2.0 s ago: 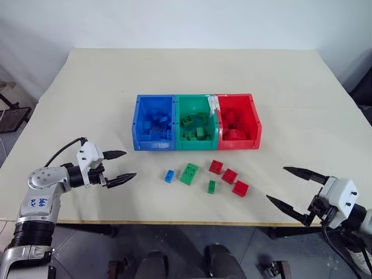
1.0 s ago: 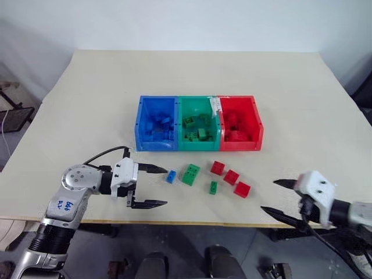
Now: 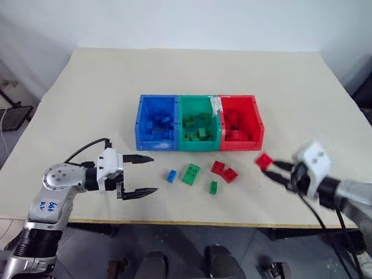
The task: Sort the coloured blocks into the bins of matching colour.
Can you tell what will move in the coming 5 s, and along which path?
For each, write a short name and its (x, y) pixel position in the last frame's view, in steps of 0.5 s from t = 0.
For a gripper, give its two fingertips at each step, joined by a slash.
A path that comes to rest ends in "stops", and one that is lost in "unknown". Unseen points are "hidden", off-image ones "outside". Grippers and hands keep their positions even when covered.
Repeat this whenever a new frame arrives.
red block: (264, 162) (249, 118) (259, 127) (255, 126) (260, 127) (253, 126) (257, 126) (258, 126) (256, 125) (263, 126) (262, 126)
red block: (230, 175) (231, 176) (235, 176) (232, 175) (237, 176) (259, 124) (250, 116) (247, 118) (245, 117) (252, 117) (251, 117)
red block: (218, 167) (219, 168) (224, 168) (220, 167) (225, 169) (220, 167) (223, 168) (224, 168) (222, 168) (227, 171) (261, 108)
small green block: (213, 187) (214, 188) (219, 188) (216, 187) (220, 188) (216, 187) (219, 188) (219, 188) (218, 188) (223, 189) (223, 189)
large green block: (191, 174) (191, 175) (196, 174) (194, 174) (198, 174) (194, 174) (196, 174) (196, 174) (195, 174) (200, 174) (199, 174)
small blue block: (171, 176) (171, 177) (177, 176) (174, 176) (178, 176) (174, 176) (177, 176) (177, 176) (175, 177) (181, 176) (180, 176)
left gripper: (154, 160)/(158, 189) (150, 157)/(157, 185) (162, 151)/(166, 181) (168, 159)/(169, 189) (159, 162)/(162, 192) (158, 145)/(167, 174) (157, 149)/(165, 177) (164, 152)/(169, 181) (160, 154)/(164, 184) (153, 157)/(159, 186) (154, 141)/(165, 167)
right gripper: (269, 161)/(261, 170) (253, 113)/(245, 118) (283, 145)/(265, 165) (261, 165)/(247, 188) (238, 170)/(228, 181) (263, 121)/(251, 129) (273, 121)/(257, 131) (278, 148)/(261, 168) (242, 160)/(233, 180) (231, 166)/(224, 177) (266, 105)/(253, 115)

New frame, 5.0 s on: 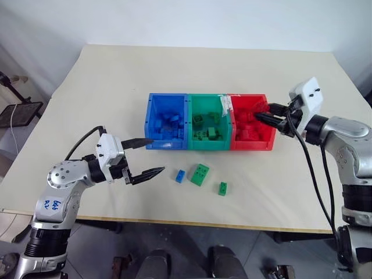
red block: (251, 117) (257, 119) (247, 118) (252, 119) hidden hidden (259, 119) stops
red block: (261, 108) (259, 124) (249, 122) (254, 123) hidden hidden (261, 124) stops
small green block: (223, 189) (227, 191) (220, 188) (224, 187) (223, 139) (219, 119) (216, 128) (218, 128) (216, 127) (218, 127) hidden
large green block: (199, 174) (204, 176) (198, 174) (201, 175) (200, 175) (202, 176) (205, 176) (206, 175) (206, 174) (210, 173) (223, 148)
left gripper: (154, 141)/(165, 167) (162, 139)/(172, 167) (176, 148)/(177, 179) (164, 161)/(166, 191) (151, 154)/(159, 181) (146, 149)/(157, 175) (162, 147)/(171, 176) (182, 151)/(189, 178) (196, 159)/(202, 182) (204, 168)/(210, 183) (214, 148)/(221, 156)
right gripper: (266, 105)/(253, 115) (280, 124)/(260, 141) (285, 176)/(272, 201) (243, 178)/(237, 196) (227, 135)/(220, 146) (236, 119)/(225, 132) (258, 141)/(244, 163) (270, 165)/(258, 191) (274, 174)/(262, 203) (269, 171)/(256, 202) (279, 165)/(260, 193)

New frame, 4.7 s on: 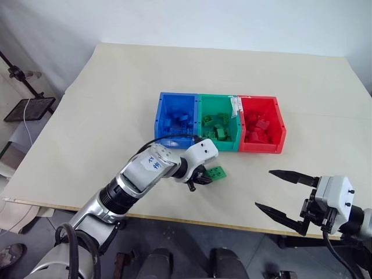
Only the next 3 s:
large green block: (215, 174) (228, 131) (228, 117) (218, 123) (210, 128) stops
small blue block: hidden (187, 175) (186, 175) (186, 175) (185, 175) (185, 179) (180, 143)
left gripper: (208, 172)/(213, 181) (219, 131)/(226, 140) (213, 127)/(219, 141) (195, 148)/(199, 169) (185, 166)/(185, 193) (191, 174)/(189, 191) (180, 138)/(187, 148)
right gripper: (269, 171)/(255, 203) (286, 161)/(263, 187) (286, 161)/(263, 186) (273, 167)/(258, 195) (262, 173)/(254, 204) (262, 177)/(251, 208) (263, 157)/(246, 186)

